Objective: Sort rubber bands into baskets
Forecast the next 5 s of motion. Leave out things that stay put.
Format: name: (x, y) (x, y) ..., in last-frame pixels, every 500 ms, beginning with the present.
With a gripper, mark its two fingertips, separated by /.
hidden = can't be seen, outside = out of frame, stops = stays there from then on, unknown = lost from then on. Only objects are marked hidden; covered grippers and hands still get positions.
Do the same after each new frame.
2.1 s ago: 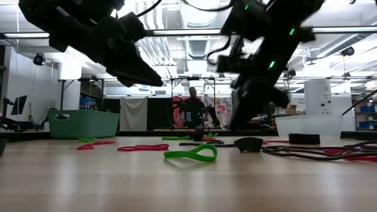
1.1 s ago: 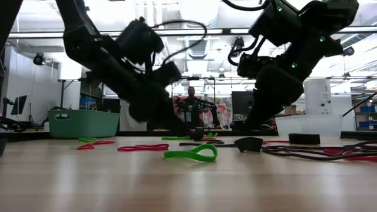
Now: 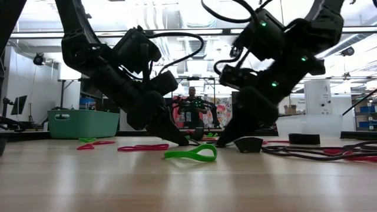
thin dark rubber band: (206, 144) (195, 142) (187, 143) (188, 137) (215, 110) (280, 49) hidden hidden hidden hidden hidden
robot's left gripper: (183, 149)/(183, 149) (183, 149)/(183, 149) (184, 148)/(184, 148) (174, 136)/(174, 136) (176, 89)/(176, 89) (182, 73)/(182, 72) (183, 72)/(183, 71) (183, 72)/(183, 71) (183, 60)/(183, 59) (160, 65)/(160, 63) (141, 84)/(141, 83)
robot's right gripper: (216, 144)/(217, 142) (201, 140)/(204, 137) (187, 164)/(189, 159) (189, 149)/(189, 149) (211, 108)/(211, 108) (351, 11)/(351, 11) outside outside outside (336, 55)/(329, 58) (258, 55)/(257, 56)

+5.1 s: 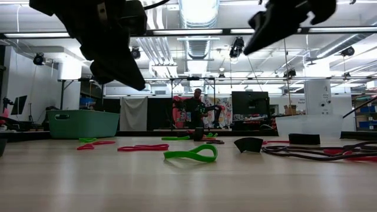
red rubber band: (143, 148) (143, 148) (143, 148) (143, 148) (143, 148) (143, 148) (143, 148) (143, 148) (143, 147) (143, 146) (146, 103)
robot's left gripper: (141, 86)/(141, 84) (145, 86)/(145, 85) (144, 84)/(145, 82) (161, 90)/(162, 88) (153, 112)/(154, 111) (140, 124)/(141, 122) (138, 125)/(141, 125) (143, 130)/(145, 132) (148, 148)/(149, 154) (146, 152)/(146, 152) (158, 98)/(158, 98)
robot's right gripper: (246, 51)/(244, 51) (214, 50)/(214, 50) (215, 54)/(214, 54) (215, 53)/(214, 53) (225, 57)/(224, 57) (245, 66)/(244, 67) (248, 67)/(246, 68) (252, 73)/(251, 74) (253, 74)/(251, 75) (252, 73)/(251, 73) (252, 53)/(252, 53)

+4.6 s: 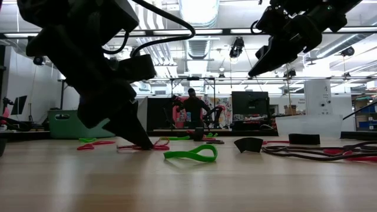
red rubber band: (143, 145) (146, 92) (127, 85) (102, 89) (87, 92) hidden hidden hidden hidden hidden hidden
robot's left gripper: (148, 147)/(148, 147) (155, 90)/(155, 90) (139, 53)/(139, 53) (105, 76)/(105, 76) (91, 99)/(91, 99) (90, 118)/(90, 118) (90, 116)/(93, 118) (109, 93)/(112, 94) (113, 91)/(114, 90) (104, 101)/(102, 99) (116, 94)/(114, 92)
robot's right gripper: (252, 71)/(251, 72) (251, 52)/(251, 52) (249, 51)/(249, 51) (230, 56)/(230, 56) (215, 44)/(215, 44) (215, 60)/(215, 60) (214, 64)/(214, 64) (211, 71)/(211, 71) (208, 70)/(208, 70) (205, 67)/(205, 67) (209, 82)/(209, 82)

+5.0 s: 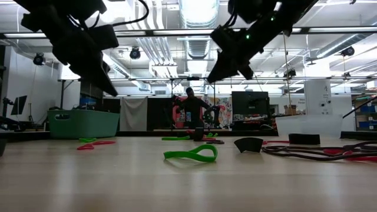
wide black rubber band: (199, 134) (199, 134) (199, 134) (199, 134) (199, 134) (200, 134) (205, 127) (225, 105) (292, 104) (302, 113) (312, 122)
robot's left gripper: (116, 94)/(114, 92) (128, 86)/(125, 87) (123, 95)/(120, 96) (116, 103)/(115, 104) (120, 99)/(119, 100) (121, 98)/(120, 99) (123, 95)/(122, 96) (124, 94)/(123, 96) (128, 90)/(127, 91) stops
robot's right gripper: (209, 82)/(209, 82) (198, 98)/(198, 98) (204, 119)/(205, 119) (194, 121)/(207, 122) (192, 128)/(205, 129) (196, 131)/(201, 132) (201, 132)/(201, 132) (228, 101)/(228, 101) (294, 105)/(294, 105) (299, 112)/(301, 110) (295, 113)/(302, 109)

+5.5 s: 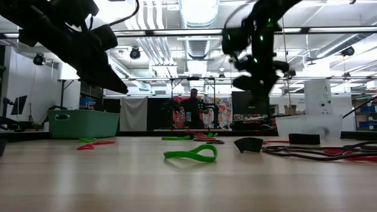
green rubber band: (88, 140) (88, 140) (88, 140) (88, 140) (88, 140) (88, 140) (88, 140) (88, 140) (88, 139) (89, 138) (84, 126)
robot's left gripper: (126, 91)/(125, 89) (105, 100)/(106, 92) (105, 104)/(109, 99) (81, 111)/(84, 107) (74, 111)/(73, 110) (92, 115)/(88, 116) (85, 131)/(81, 133) (86, 134)/(82, 137) (87, 138)/(81, 141) (82, 143)/(82, 143) (91, 128)/(91, 128)
robot's right gripper: (257, 101)/(264, 97) (239, 87)/(242, 84) (239, 90)/(241, 86) (239, 95)/(241, 91) (241, 101)/(242, 96) (227, 93)/(227, 89) (229, 99)/(230, 95) (226, 99)/(227, 96) (226, 99)/(227, 96) (227, 100)/(228, 98) (229, 102)/(229, 99)

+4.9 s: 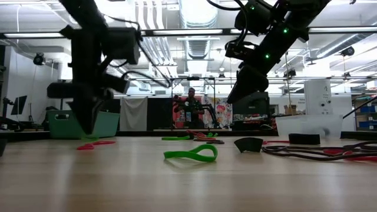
green rubber band: (89, 137) (63, 83) (28, 29) hidden hidden hidden hidden hidden hidden hidden hidden
robot's left gripper: (89, 133)/(89, 133) (78, 98)/(78, 98) outside outside outside outside outside (126, 45)/(120, 42) (140, 70)/(138, 69) (135, 77)/(134, 77) (141, 69)/(140, 69)
robot's right gripper: (229, 102)/(229, 99) (229, 102)/(230, 99) (229, 102)/(230, 99) (228, 102)/(229, 99) (228, 102)/(229, 99) (228, 102)/(229, 99) (223, 98)/(223, 96) (221, 97)/(221, 95) (227, 98)/(229, 99) (258, 87)/(260, 89) (214, 112)/(216, 110)

